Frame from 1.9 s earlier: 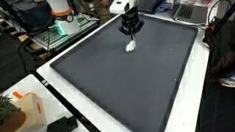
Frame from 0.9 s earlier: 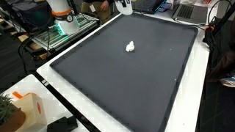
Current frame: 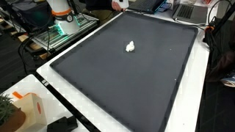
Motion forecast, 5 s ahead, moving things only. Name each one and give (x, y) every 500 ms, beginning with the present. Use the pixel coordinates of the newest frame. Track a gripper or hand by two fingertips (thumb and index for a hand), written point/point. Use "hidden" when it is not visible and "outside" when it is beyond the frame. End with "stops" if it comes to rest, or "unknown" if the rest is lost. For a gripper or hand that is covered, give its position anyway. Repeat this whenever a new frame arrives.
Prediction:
human hand on the right: (116, 3)/(120, 10) (105, 1)/(106, 4) (104, 1)/(105, 4) (104, 2)/(104, 5) (104, 2)/(104, 5) (104, 2)/(104, 5) outside outside outside outside outside
gripper: (121, 1)/(122, 1) (116, 5)/outside (116, 2)/outside (115, 3)/outside (119, 14)/(129, 9) (122, 25)/(132, 17) (120, 27)/(131, 20) (118, 34)/(128, 26) (118, 34)/(127, 27) (120, 33)/(129, 26) (123, 32)/(133, 24)

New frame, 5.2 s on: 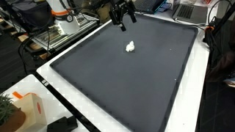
gripper: (125, 31)/(135, 23) (128, 32)/(136, 24) (129, 35)/(136, 27) (128, 36)/(136, 28) (130, 34)/(140, 25) (122, 37)/(135, 26) (123, 36)/(135, 26) (124, 34)/(136, 24) (124, 33)/(135, 23) (125, 29)/(137, 18) (131, 31)/(144, 20)

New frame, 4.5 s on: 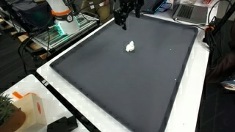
gripper: (125, 29)/(137, 18) (131, 31)/(144, 20) (134, 35)/(147, 24) (136, 36)/(148, 25) (137, 40)/(148, 30) (139, 43)/(150, 34) (138, 44)/(149, 34) (135, 45)/(144, 36) (135, 47)/(144, 37) (140, 39)/(150, 30) (146, 23)/(155, 15)

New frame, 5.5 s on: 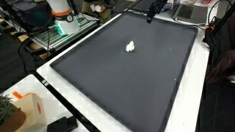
white plastic scraper: hidden hidden hidden (103, 1) (111, 7) (123, 15) (125, 15) (122, 14) (122, 14) (123, 15) (120, 18)
human hand on the right: (101, 7)/(100, 10) (105, 10)/(103, 14) (104, 10)/(102, 14) (105, 4)/(105, 7) (113, 9)/(113, 13) (121, 16)/(124, 22) (121, 16)/(127, 24) (117, 18)/(123, 22) (107, 7)/(108, 11) (103, 3)/(104, 6) (104, 3)/(105, 6)
gripper: (149, 23)/(157, 14) (146, 23)/(155, 16) (131, 19)/(142, 14) (119, 21)/(127, 15) (118, 20)/(127, 14) (119, 17)/(127, 10) (121, 15)/(125, 11) (122, 15)/(122, 14) (121, 14)/(122, 14) (122, 15)/(122, 14) (118, 18)/(119, 18)

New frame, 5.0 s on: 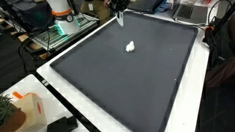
white plastic scraper: (120, 18) (116, 25) (119, 28) (124, 33) (127, 40) (128, 42) (127, 43) (127, 43) (126, 43) (124, 43) (122, 44)
gripper: (118, 18)/(119, 18) (115, 24)/(116, 24) (118, 25)/(119, 25) (123, 32)/(124, 32) (126, 39)/(127, 39) (128, 41)/(129, 41) (127, 40)/(128, 40) (126, 41)/(127, 41) (126, 40)/(127, 40) (123, 40)/(124, 40) (122, 42)/(122, 42)

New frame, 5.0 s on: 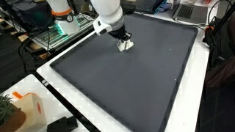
white plastic scraper: (122, 44) (119, 40) (124, 33) (117, 22) (109, 11) (109, 12) (108, 10) hidden hidden hidden hidden
human hand on the right: outside outside outside outside (98, 5)/(98, 9) (111, 7)/(110, 12) (111, 8)/(113, 15) (103, 5)/(104, 8) (100, 3)/(100, 6) outside outside
gripper: (122, 42)/(122, 42) (119, 38)/(120, 38) (123, 31)/(124, 31) (115, 20)/(115, 20) (109, 11)/(109, 11) (109, 12)/(109, 12) (105, 9)/(108, 7) (105, 6)/(116, 2) (106, 5)/(119, 0) (111, 16)/(123, 9) (106, 32)/(117, 25)

